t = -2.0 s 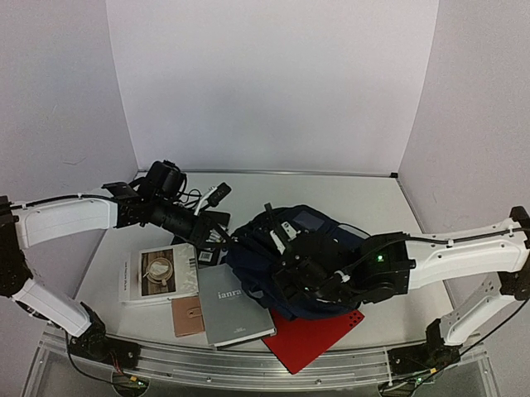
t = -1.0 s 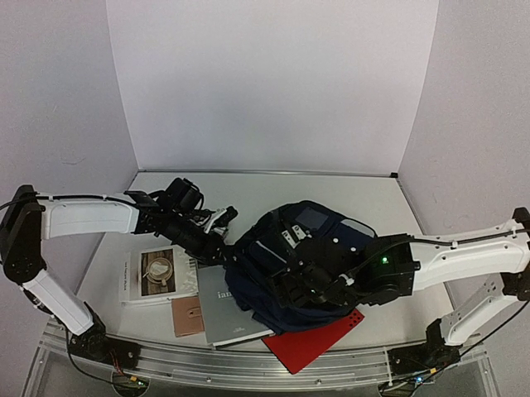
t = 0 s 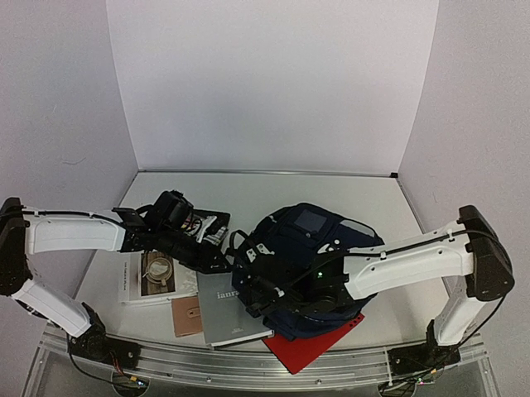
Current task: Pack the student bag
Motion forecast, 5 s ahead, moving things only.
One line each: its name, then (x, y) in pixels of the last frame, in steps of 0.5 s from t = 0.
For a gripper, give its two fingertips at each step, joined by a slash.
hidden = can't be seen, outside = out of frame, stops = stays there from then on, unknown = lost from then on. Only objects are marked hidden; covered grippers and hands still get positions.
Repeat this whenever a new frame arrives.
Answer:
left gripper: (233, 270)/(234, 268) (239, 272)/(240, 268) (243, 275)/(243, 271) (244, 278)/(245, 275) (240, 273)/(241, 270) (237, 264)/(237, 262) (235, 260)/(236, 256) (236, 257)/(237, 254) (224, 255)/(224, 251) (222, 254)/(223, 251) (222, 251)/(223, 248)
right gripper: (243, 299)/(241, 294) (258, 302)/(256, 297) (258, 302)/(256, 297) (258, 301)/(256, 296) (257, 298)/(255, 293) (258, 297)/(256, 292) (262, 299)/(260, 294) (264, 301)/(263, 296) (248, 315)/(243, 307) (246, 281)/(242, 271) (242, 272)/(238, 262)

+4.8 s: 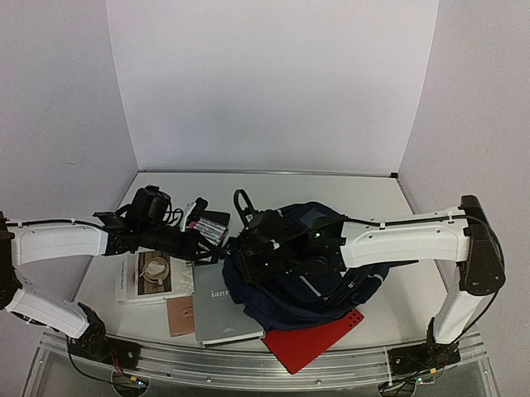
navy blue backpack: (306, 267) (304, 267) (303, 267) (303, 269) (302, 272) (306, 271) (306, 270) (298, 265) (298, 261) stops
left gripper: (221, 253)/(222, 250) (223, 248)/(224, 245) (225, 246)/(226, 243) (227, 248)/(228, 245) (230, 250)/(230, 247) (234, 253)/(235, 250) (231, 254)/(232, 251) (218, 248)/(219, 244) (236, 263)/(237, 259) (255, 278)/(255, 274) (249, 259)/(249, 253)
right gripper: (243, 272)/(238, 262) (240, 272)/(236, 262) (240, 275)/(236, 266) (242, 282)/(239, 274) (245, 288)/(242, 281) (253, 286)/(250, 280) (287, 263)/(285, 250) (359, 260)/(355, 248) (352, 239)/(349, 230) (339, 218)/(337, 213) (316, 228)/(314, 223)

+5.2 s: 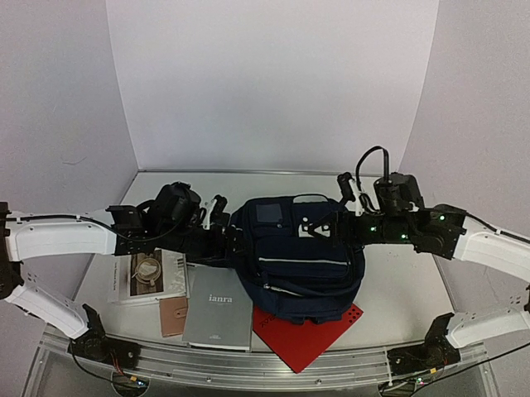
navy blue backpack: (299, 257) (298, 257) (298, 258) (303, 262) (306, 265) (306, 265) (311, 263) (309, 253) (309, 251) (310, 253) (311, 255)
left gripper: (247, 253)/(247, 246) (241, 261)/(241, 251) (238, 263)/(238, 254) (249, 247)/(249, 241) (257, 241)/(257, 235) (259, 256)/(259, 250) (263, 245)/(263, 240) (265, 224)/(265, 220) (265, 210)/(265, 206) (266, 221)/(266, 217) (268, 242)/(268, 237)
right gripper: (308, 232)/(306, 227) (269, 289)/(267, 285) (269, 293)/(267, 288) (274, 308)/(272, 303) (277, 318)/(275, 313) (279, 318)/(277, 313) (282, 316)/(280, 311) (284, 307)/(282, 302) (286, 297)/(284, 292) stops

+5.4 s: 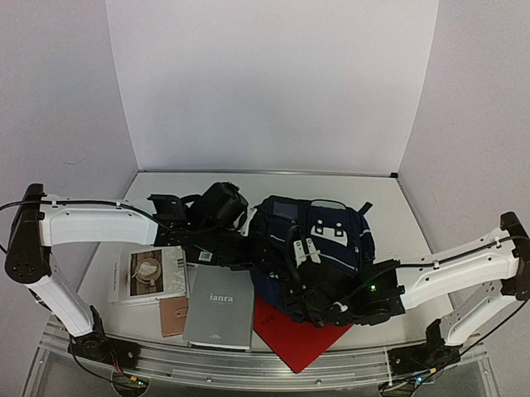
navy blue backpack: (312, 256) (311, 257) (310, 258) (309, 258) (309, 259) (309, 259) (310, 259) (310, 259) (310, 258) (305, 255) (288, 246)
left gripper: (269, 260)/(269, 255) (266, 260)/(266, 255) (261, 264)/(261, 259) (256, 271)/(256, 266) (258, 277)/(258, 272) (274, 280)/(275, 275) (276, 285)/(277, 278) (276, 282)/(277, 278) (270, 276)/(271, 272) (259, 265)/(260, 262) (229, 249)/(229, 245)

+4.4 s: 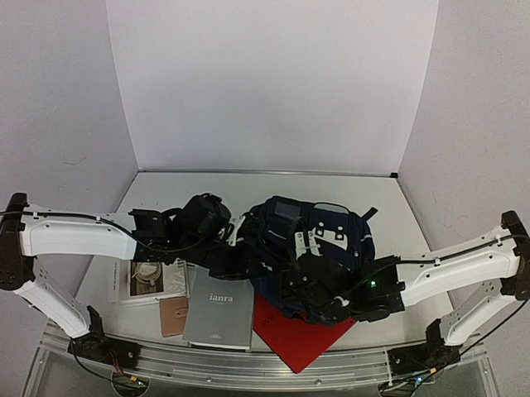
navy blue backpack: (309, 256) (291, 248) (281, 244) (283, 249) (283, 251) (286, 253) (292, 255) (278, 246) (271, 241) stops
gray ianra book: (219, 306) (217, 303) (214, 301) stops
white book with coffee cup cover: (148, 274) (144, 274) (139, 274) stops
left gripper: (265, 269)/(266, 265) (235, 252)/(236, 249) (215, 244)/(216, 241) (218, 251)/(219, 247) (219, 251)/(219, 247) (222, 253)/(223, 250) (230, 257)/(231, 254) (211, 241)/(211, 238) (195, 235)/(198, 227) (194, 254)/(198, 241) (201, 260)/(205, 249)
right gripper: (278, 292)/(277, 287) (281, 302)/(280, 296) (279, 305)/(276, 297) (259, 288)/(254, 277) (243, 275)/(238, 264) (245, 278)/(241, 269) (251, 284)/(249, 278) (252, 300)/(248, 293) (242, 292)/(238, 284) (235, 275)/(232, 268) (248, 255)/(245, 250)

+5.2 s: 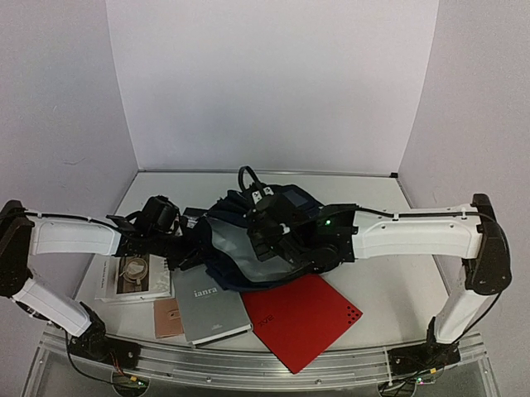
navy blue backpack: (272, 238) (281, 223) (289, 219) (297, 222) (307, 225) stops
gray ianra book: (210, 300) (210, 300) (210, 300) (210, 300) (210, 300) (210, 300) (211, 300) (212, 300) (213, 300) (212, 298) (221, 297)
left gripper: (205, 259)/(207, 250) (211, 229)/(212, 223) (218, 214)/(218, 210) (215, 219)/(220, 211) (193, 241)/(212, 225) (172, 277)/(186, 256) (173, 298)/(196, 283) (179, 301)/(200, 289) (181, 300)/(199, 288) (182, 298)/(198, 286) (188, 292)/(198, 282)
right gripper: (254, 248)/(252, 243) (287, 214)/(285, 208) (304, 205)/(302, 199) (298, 218)/(296, 209) (271, 237)/(266, 221) (261, 300)/(240, 284) (248, 311)/(230, 300) (238, 306)/(222, 297) (243, 305)/(227, 297) (244, 300)/(229, 291) (252, 300)/(237, 291)

